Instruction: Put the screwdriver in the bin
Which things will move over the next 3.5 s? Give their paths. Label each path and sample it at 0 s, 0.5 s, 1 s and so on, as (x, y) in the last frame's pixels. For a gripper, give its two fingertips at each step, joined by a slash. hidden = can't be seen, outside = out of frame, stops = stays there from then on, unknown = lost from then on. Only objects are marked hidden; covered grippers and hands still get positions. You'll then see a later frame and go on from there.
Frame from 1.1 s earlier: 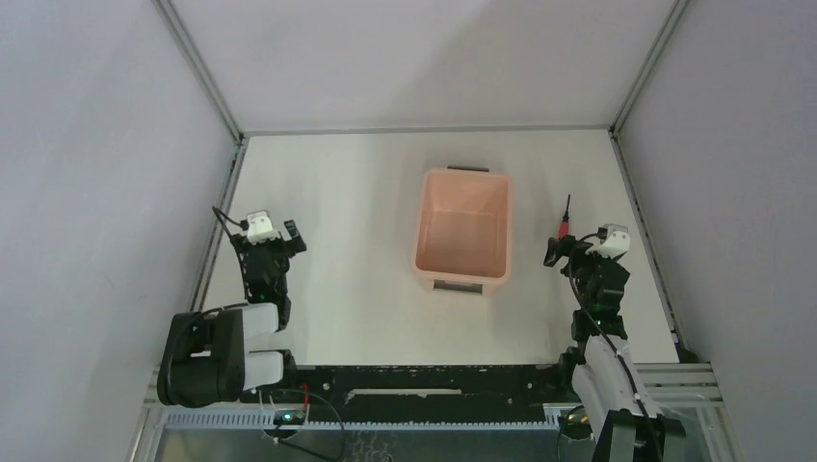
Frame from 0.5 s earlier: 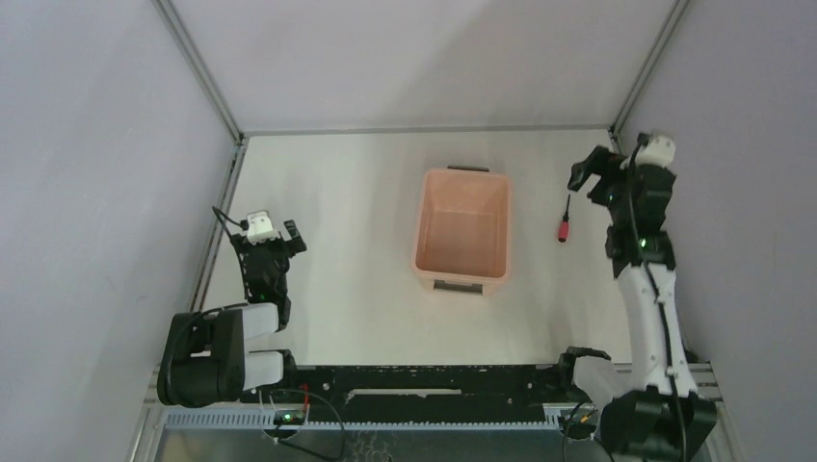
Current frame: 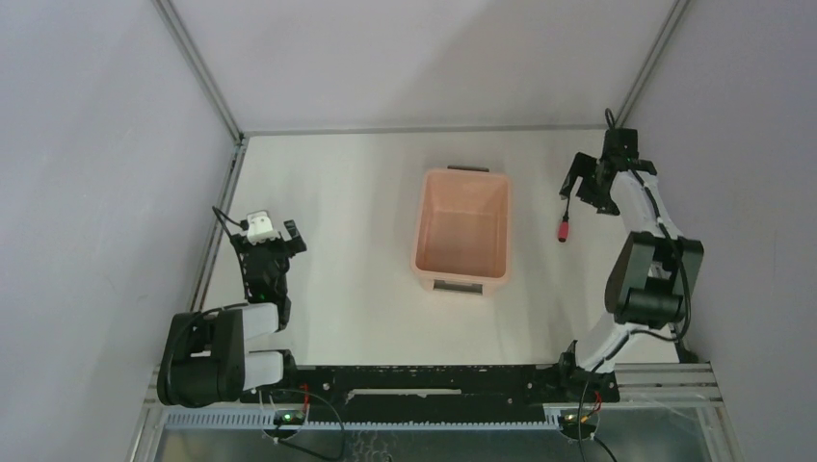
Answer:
red-handled screwdriver: (564, 219) (564, 219) (574, 212) (540, 203) (482, 205) (460, 239) (454, 248) (448, 249)
right gripper: (563, 197)/(597, 211) (555, 223)/(580, 232) (568, 216)/(580, 220) (535, 207)/(544, 209) (477, 210)/(487, 210) (454, 243)/(465, 244) (445, 241)/(470, 245) (435, 228)/(477, 236)

